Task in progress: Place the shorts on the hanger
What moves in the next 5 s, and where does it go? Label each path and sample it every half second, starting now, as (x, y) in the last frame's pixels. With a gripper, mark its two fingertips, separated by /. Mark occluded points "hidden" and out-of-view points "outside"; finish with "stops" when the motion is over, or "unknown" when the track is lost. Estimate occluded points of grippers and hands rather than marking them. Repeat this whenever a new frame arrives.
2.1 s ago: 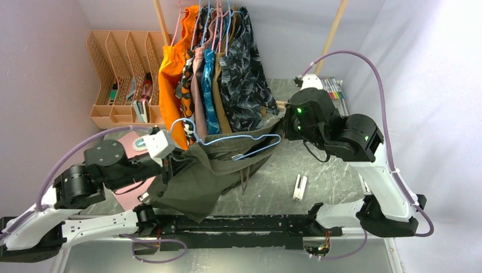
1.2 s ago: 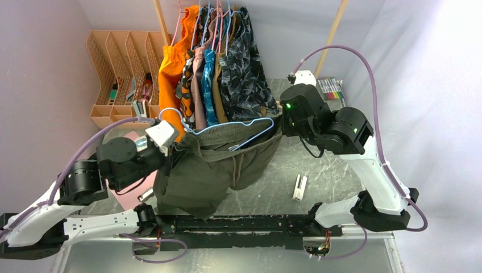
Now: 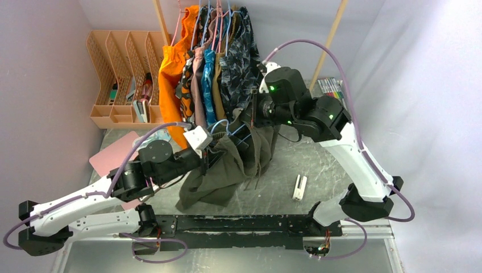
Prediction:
olive green shorts: (230, 158) (234, 152) (247, 155) (248, 157) (248, 162) (258, 183) (258, 180) (255, 184) (250, 178) (252, 182) (250, 186)
light blue wire hanger: (229, 138) (231, 133) (229, 137) (225, 145) (224, 155) (236, 165) (238, 162) (242, 164) (241, 153) (244, 155) (245, 160)
robot's left gripper: (226, 148)/(226, 149) (230, 137)/(231, 137) (233, 139)/(234, 140) (217, 139)/(218, 140) (226, 159)/(226, 160) (235, 166)/(235, 167) (236, 165)/(236, 166) (230, 157)/(232, 165) (202, 131)/(213, 161) (164, 120)/(180, 147) (218, 133)/(222, 170)
robot's right gripper: (242, 118)/(242, 118) (235, 117)/(237, 116) (226, 125)/(239, 120) (246, 134)/(254, 117) (227, 133)/(233, 110) (230, 158)/(230, 138) (225, 153)/(225, 148) (231, 149)/(231, 149) (240, 136)/(240, 135) (251, 136)/(251, 136) (249, 143)/(250, 142)

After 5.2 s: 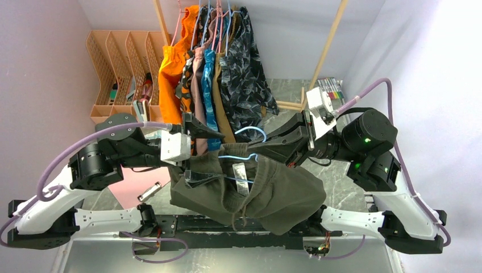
olive green shorts: (249, 189) (249, 190) (245, 187) (236, 173) (228, 164) (227, 170) (226, 171) (227, 172) (228, 168) (230, 166) (240, 175)
light blue wire hanger: (246, 163) (245, 163) (236, 161) (222, 152) (214, 145) (215, 146) (217, 146) (220, 146) (218, 143) (220, 140) (235, 151)
robot's left gripper: (225, 138)/(226, 175) (246, 143)/(245, 167) (248, 161)/(248, 162) (219, 142)/(219, 142) (217, 139)/(217, 140) (216, 141)/(216, 141) (223, 142)/(224, 142) (225, 141)/(225, 141) (220, 139)/(220, 140) (223, 136)/(223, 136) (238, 149)/(238, 150)
robot's right gripper: (248, 145)/(248, 144) (242, 146)/(243, 145) (240, 144)/(240, 144) (260, 143)/(270, 116) (277, 132)/(281, 126) (298, 131)/(301, 128) (272, 137)/(283, 119) (262, 133)/(264, 130) (283, 138)/(295, 124) (276, 147)/(284, 128) (241, 147)/(245, 128)

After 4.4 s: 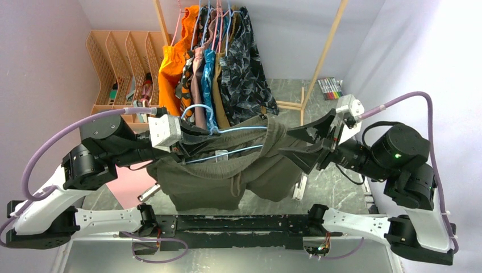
olive green shorts: (228, 165) (239, 175) (242, 178) (244, 180) (245, 181) (240, 179) (239, 180) (234, 168) (252, 154) (261, 161) (264, 171)
light blue wire hanger: (218, 139) (234, 151) (237, 153) (240, 155) (241, 154) (241, 151) (239, 152) (241, 144) (244, 124) (251, 127) (258, 142)
robot's left gripper: (221, 135)/(221, 136) (238, 148)/(238, 149) (238, 149)/(238, 150) (225, 134)/(228, 157) (230, 147)/(230, 148) (233, 148)/(233, 149) (230, 149)/(230, 149) (197, 105)/(203, 152) (122, 99)/(134, 155) (161, 100)/(173, 146) (193, 106)/(206, 142)
robot's right gripper: (278, 147)/(286, 130) (248, 144)/(252, 124) (237, 144)/(237, 144) (243, 148)/(244, 148) (243, 148)/(243, 148) (233, 150)/(235, 135) (234, 145)/(234, 141) (240, 143)/(240, 142) (247, 100)/(247, 100) (261, 109)/(261, 109) (257, 130)/(257, 129)

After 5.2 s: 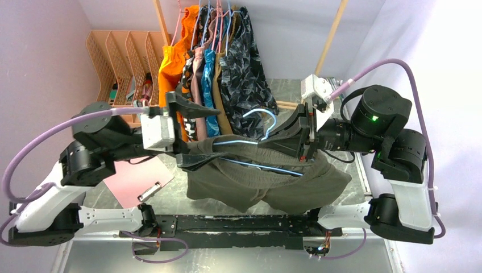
olive green shorts: (267, 175) (264, 185) (262, 186) (261, 187) (260, 188) (259, 187) (257, 191) (256, 191) (255, 191) (255, 190) (271, 173)
light blue wire hanger: (261, 150) (263, 155) (259, 157) (256, 159) (257, 160) (259, 155) (256, 162) (254, 164) (253, 164) (252, 164) (280, 137)
robot's left gripper: (222, 114)/(228, 152) (252, 139)/(250, 162) (253, 151)/(253, 152) (250, 140)/(250, 158) (251, 147)/(251, 154) (252, 150)/(252, 151) (249, 160)/(249, 160) (248, 161)/(248, 162) (248, 161)/(247, 162) (247, 155)/(247, 162) (213, 125)/(219, 164)
robot's right gripper: (258, 141)/(259, 141) (260, 148)/(260, 148) (258, 148)/(258, 148) (255, 152)/(255, 152) (254, 153)/(254, 153) (255, 161)/(257, 145) (262, 163)/(264, 147) (249, 165)/(250, 153) (249, 162)/(250, 151) (249, 157)/(249, 156) (275, 129)/(275, 129)

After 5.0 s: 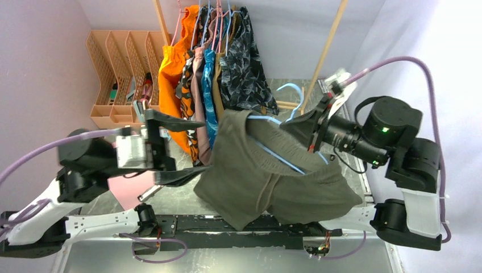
olive green shorts: (273, 171) (314, 158) (308, 148) (297, 136) (287, 123) (290, 109) (299, 126) (296, 147) (291, 149) (290, 130) (285, 109)
light blue wire hanger: (283, 134) (318, 119) (314, 103) (308, 85) (305, 70) (320, 73) (311, 76) (303, 93) (298, 96) (304, 77) (299, 64)
robot's left gripper: (207, 124)/(214, 164) (198, 122)/(209, 158) (214, 130)/(227, 158) (212, 135)/(225, 161) (204, 132)/(220, 156) (167, 120)/(189, 142) (186, 116)/(208, 139) (193, 129)/(214, 147) (187, 109)/(208, 120) (181, 129)/(200, 143) (177, 129)/(197, 142)
robot's right gripper: (281, 124)/(281, 124) (314, 105)/(314, 105) (303, 93)/(304, 93) (286, 75)/(286, 75) (299, 58)/(299, 58) (320, 55)/(320, 55) (307, 63)/(308, 63) (303, 82)/(303, 82) (294, 91)/(294, 91) (303, 70)/(303, 70) (299, 56)/(299, 56)

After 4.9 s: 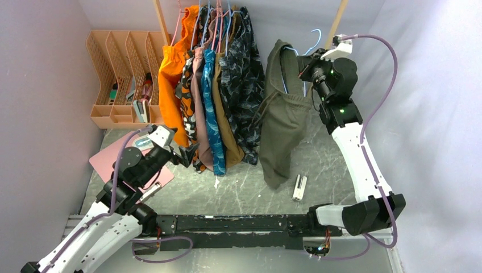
olive green shorts: (285, 112) (285, 88) (288, 75) (288, 69) (288, 65) (289, 65) (290, 69) (291, 73) stops
light blue wire hanger: (298, 66) (304, 48) (308, 36) (308, 29) (310, 24) (310, 25) (311, 26) stops
robot's left gripper: (178, 129)/(198, 142) (174, 128)/(195, 140) (170, 127)/(192, 138) (169, 127)/(191, 137) (169, 127)/(191, 137) (169, 127)/(191, 137) (168, 127)/(191, 137) (168, 127)/(191, 137) (170, 128)/(193, 138) stops
robot's right gripper: (298, 57)/(299, 57) (304, 37)/(305, 37) (309, 25)/(309, 25) (310, 20)/(310, 20) (313, 11)/(313, 11) (311, 14)/(311, 14) (309, 15)/(310, 15) (309, 19)/(311, 20) (311, 22)/(324, 27) (303, 37)/(317, 43) (302, 45)/(305, 46)

